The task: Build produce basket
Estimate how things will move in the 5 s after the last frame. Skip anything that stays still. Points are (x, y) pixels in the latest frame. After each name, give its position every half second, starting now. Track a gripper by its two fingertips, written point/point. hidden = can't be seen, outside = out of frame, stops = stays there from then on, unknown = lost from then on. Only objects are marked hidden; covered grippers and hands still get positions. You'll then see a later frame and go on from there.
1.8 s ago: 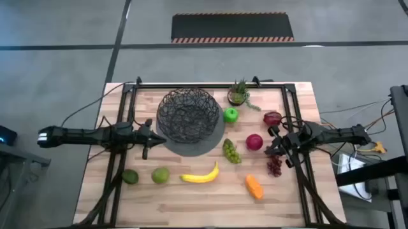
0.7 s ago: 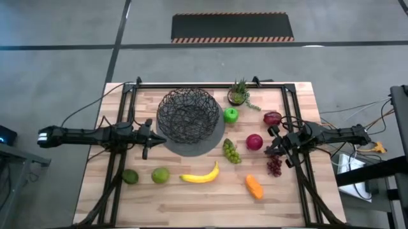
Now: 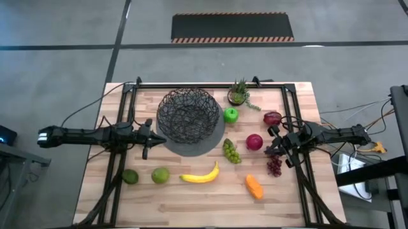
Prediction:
robot's right gripper: (263, 154)/(263, 154) (263, 154)/(263, 154) (262, 152)/(262, 152) (258, 125)/(258, 125) (258, 125)/(258, 125) (258, 125)/(258, 125) (260, 120)/(260, 120) stops

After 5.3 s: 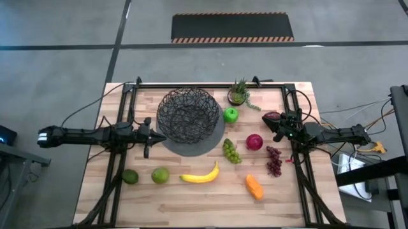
robot's left gripper: (167, 140)/(167, 140) (167, 140)/(167, 140) (165, 128)/(165, 128) (156, 122)/(156, 123) (155, 120)/(154, 120) (159, 121)/(159, 122) (164, 121)/(164, 121) (180, 124)/(180, 125) (191, 139)/(191, 140) (201, 158)/(201, 159) (200, 172)/(200, 172)
robot's right gripper: (260, 120)/(260, 120) (260, 120)/(260, 120) (267, 110)/(267, 110) (269, 108)/(269, 108) (272, 106)/(272, 106) (272, 106)/(272, 106) (274, 107)/(274, 107) (272, 109)/(272, 109) (260, 116)/(260, 116) (255, 127)/(255, 127) (251, 129)/(251, 129)

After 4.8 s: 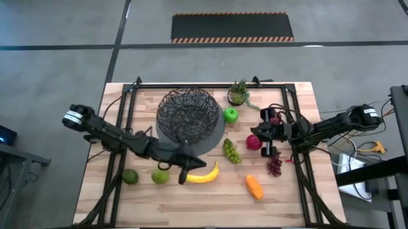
yellow banana: (201, 176) (201, 176) (201, 176) (201, 176) (201, 176) (201, 176) (201, 176) (203, 177) (203, 171) (193, 137) (187, 111)
robot's left gripper: (205, 166)/(205, 166) (196, 183)/(196, 184) (198, 180)/(198, 188) (203, 179)/(202, 190) (204, 177)/(204, 187) (205, 176)/(205, 186) (205, 176)/(205, 186) (205, 181)/(204, 185) (207, 176)/(205, 181) (194, 133)/(193, 138) (188, 111)/(188, 115)

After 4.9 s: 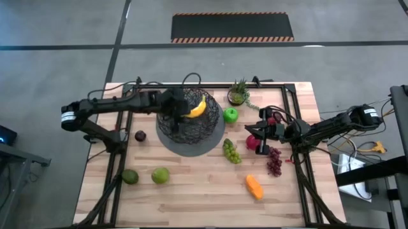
yellow banana: (187, 111) (186, 111) (185, 111) (185, 111) (185, 111) (185, 110) (186, 113) (188, 120) (190, 125) stops
robot's left gripper: (189, 112)/(189, 116) (188, 112)/(188, 117) (188, 114)/(188, 118) (188, 113)/(188, 118) (188, 113)/(188, 118) (188, 111)/(188, 117) (188, 111)/(188, 117) (188, 111)/(188, 118) (187, 109)/(187, 118) (196, 119)/(195, 126) (190, 114)/(191, 120)
robot's right gripper: (245, 126)/(245, 126) (245, 126)/(245, 126) (245, 126)/(245, 126) (245, 126)/(245, 126) (245, 127)/(245, 126) (245, 127)/(245, 127) (245, 127)/(245, 127) (245, 127)/(245, 127) (244, 126)/(244, 126) (239, 130)/(239, 130) (236, 120)/(237, 118)

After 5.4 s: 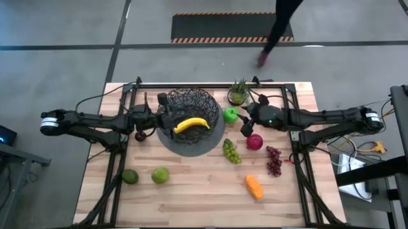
green apple: (231, 115) (231, 115) (231, 115) (231, 115) (231, 112) (230, 111) (229, 111) (229, 111) (228, 110) (228, 110) (215, 106)
robot's left gripper: (188, 108)/(189, 113) (187, 109)/(188, 114) (185, 106)/(186, 111) (185, 106)/(186, 111) (185, 106)/(186, 111) (185, 106)/(186, 111) (185, 106)/(186, 111) (185, 106)/(186, 111) (185, 106)/(186, 111) (185, 106)/(186, 111) (179, 101)/(181, 105)
robot's right gripper: (237, 115)/(241, 109) (235, 120)/(238, 114) (229, 111)/(231, 106) (230, 114)/(232, 109) (231, 112)/(231, 111) (231, 110)/(231, 110) (227, 106)/(230, 102) (225, 106)/(229, 100) (225, 106)/(226, 104) (226, 104)/(226, 104) (232, 93)/(232, 93)

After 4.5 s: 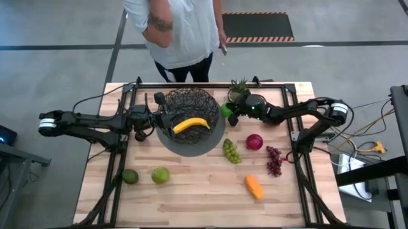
green apple: (228, 110) (215, 106) (202, 102) (190, 100) (188, 104) (185, 106) stops
robot's left gripper: (185, 106)/(186, 111) (179, 101)/(181, 105) (171, 97)/(174, 101) (167, 96)/(170, 101) (167, 96)/(170, 101) (167, 96)/(170, 101) (167, 96)/(170, 101) (176, 100)/(177, 100) (180, 107)/(180, 107) (185, 104)/(185, 104) (187, 106)/(187, 106)
robot's right gripper: (226, 104)/(226, 104) (232, 93)/(232, 93) (206, 92)/(206, 92) (188, 92)/(188, 92) (186, 99)/(186, 99) (186, 101)/(187, 100) (187, 100)/(191, 95) (212, 118)/(213, 117) (225, 122)/(225, 122) stops

